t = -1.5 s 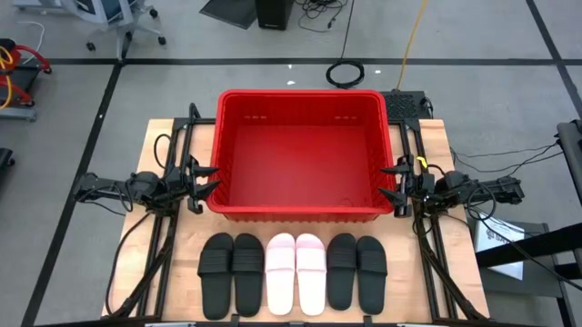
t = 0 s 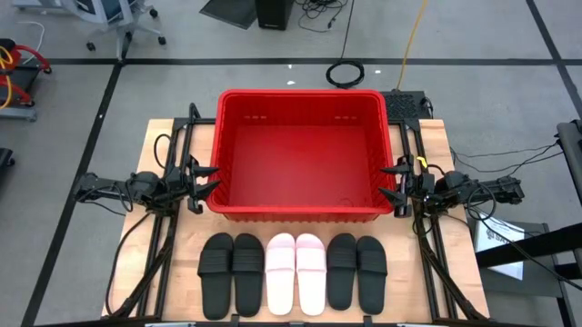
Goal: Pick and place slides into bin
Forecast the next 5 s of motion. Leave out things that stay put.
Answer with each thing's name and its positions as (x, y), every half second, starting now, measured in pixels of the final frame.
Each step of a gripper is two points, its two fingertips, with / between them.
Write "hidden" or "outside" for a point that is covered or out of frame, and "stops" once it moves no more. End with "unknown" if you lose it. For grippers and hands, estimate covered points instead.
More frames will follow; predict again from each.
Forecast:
robot's left gripper: (219, 170)/(221, 182) (219, 170)/(221, 182) (219, 170)/(221, 182) (219, 170)/(221, 182) (219, 170)/(221, 182) (219, 170)/(221, 181) (218, 168)/(219, 180) (214, 163)/(215, 174) (201, 153)/(202, 165) (196, 157)/(194, 171) (220, 180)/(216, 196)
robot's right gripper: (374, 190)/(376, 173) (374, 190)/(376, 173) (374, 190)/(375, 173) (374, 190)/(375, 173) (374, 190)/(376, 173) (374, 190)/(376, 173) (375, 190)/(376, 173) (374, 191)/(375, 174) (391, 188)/(389, 171) (405, 194)/(400, 174) (397, 222)/(387, 201)

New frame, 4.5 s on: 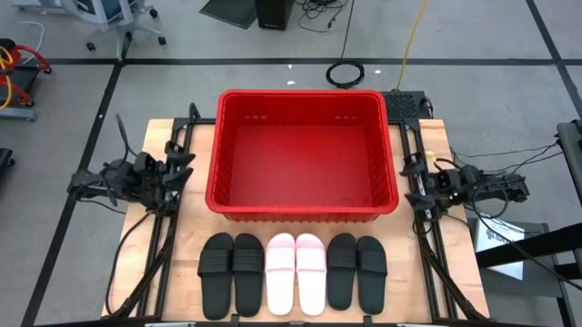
black slide sandal: (371, 274) (371, 274) (371, 274) (371, 274) (371, 274) (371, 274) (371, 274) (374, 271) (376, 268) (380, 269) (389, 273)
robot's left gripper: (196, 157)/(194, 171) (220, 180)/(216, 196) (216, 211)/(208, 229) (214, 211)/(208, 229) (215, 211)/(208, 229) (219, 205)/(214, 223) stops
robot's right gripper: (405, 194)/(400, 174) (397, 222)/(387, 201) (398, 234)/(389, 210) (402, 256)/(392, 229) (391, 287)/(384, 261) (376, 305)/(370, 284) (375, 292)/(372, 274) (381, 267)/(382, 252) (381, 254)/(383, 244) (382, 246)/(383, 245) (389, 250)/(389, 250)

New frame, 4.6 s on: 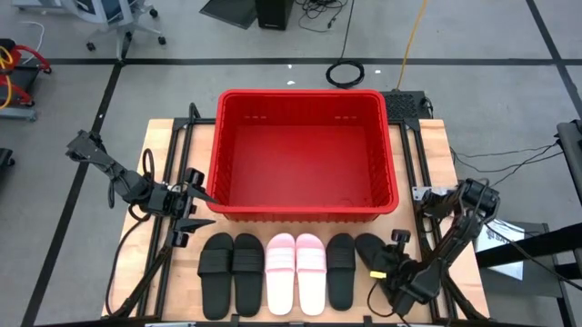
black slide sandal: (381, 270) (391, 273) (392, 283) (378, 291) (343, 240) (328, 157) (337, 148) (346, 139) (349, 142) (352, 146) (356, 148)
red plastic bin: (302, 154) (302, 154) (302, 154) (302, 154) (302, 154) (302, 154) (302, 154) (302, 154) (307, 157) (312, 159) (315, 160)
robot's left gripper: (219, 204)/(214, 222) (219, 204)/(214, 222) (219, 204)/(214, 222) (219, 204)/(214, 222) (219, 204)/(214, 222) (221, 199)/(218, 217) (221, 197)/(219, 214) (223, 176)/(225, 193) (224, 163)/(229, 178) (225, 159)/(230, 173) (225, 159)/(230, 173)
robot's right gripper: (383, 247)/(383, 246) (390, 251)/(390, 250) (384, 264)/(384, 263) (355, 273)/(355, 273) (331, 217)/(331, 216) (332, 134)/(332, 133) (352, 115)/(352, 115) (353, 122)/(353, 122) (354, 132)/(354, 131) (360, 129)/(360, 129) (361, 133)/(361, 132)

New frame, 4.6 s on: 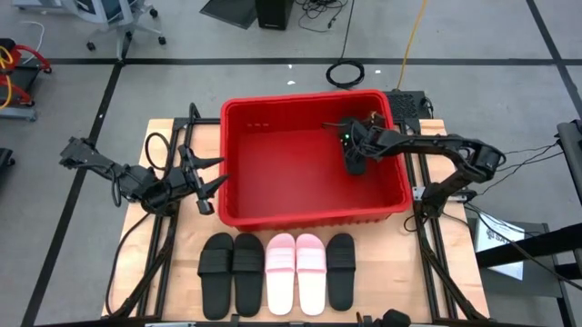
black slide sandal: (353, 146) (357, 148) (362, 150) (366, 153) (368, 152) (369, 151) (369, 150) (366, 153) stops
robot's right gripper: (359, 129)/(359, 129) (362, 131)/(362, 131) (366, 134)/(366, 134) (370, 138)/(370, 138) (370, 140)/(372, 134) (370, 140)/(374, 130) (371, 137)/(375, 127) (369, 142)/(373, 132) (368, 151)/(372, 142) (366, 152)/(369, 143) (353, 149)/(357, 139)

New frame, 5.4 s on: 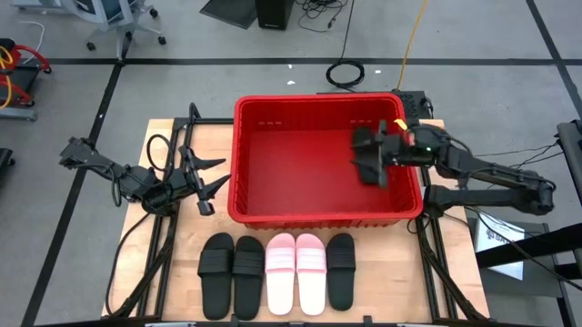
robot's left gripper: (226, 160)/(231, 175) (228, 177)/(229, 194) (225, 195)/(223, 212) (223, 213)/(217, 231) (225, 215)/(220, 233) (225, 220)/(218, 238) (226, 221)/(218, 238) stops
robot's right gripper: (349, 160)/(349, 147) (379, 210)/(369, 196) (374, 285)/(363, 272) (359, 295)/(353, 279) (336, 294)/(335, 279) (329, 285)/(329, 272) (339, 274)/(339, 265) (332, 285)/(331, 275) (339, 269)/(340, 259) (343, 253)/(344, 243) (342, 250)/(343, 245)

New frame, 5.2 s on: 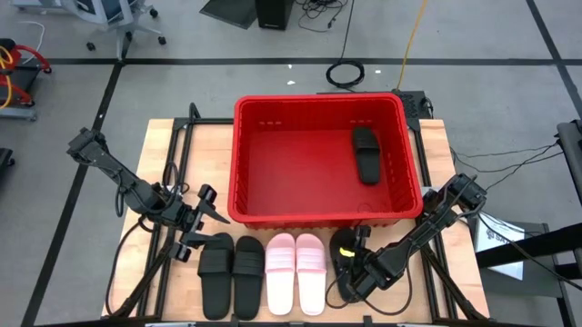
black slide sandal: (347, 264) (348, 267) (354, 283) (362, 313) (354, 325) (351, 281) (361, 207) (366, 159) (366, 151) (366, 144) (366, 139)
robot's left gripper: (229, 224)/(221, 241) (229, 224)/(221, 241) (229, 224)/(222, 241) (229, 224)/(222, 241) (229, 224)/(222, 241) (230, 224)/(222, 241) (230, 223)/(223, 240) (236, 192)/(237, 208) (241, 157)/(246, 171) (240, 129)/(245, 142) (237, 118)/(241, 130)
robot's right gripper: (342, 248)/(342, 247) (342, 249)/(342, 249) (346, 270)/(346, 270) (341, 322)/(341, 321) outside (345, 285)/(345, 284) (360, 174)/(360, 174) (373, 130)/(374, 129) (385, 113)/(385, 113) (372, 115)/(372, 115) (369, 125)/(370, 125)

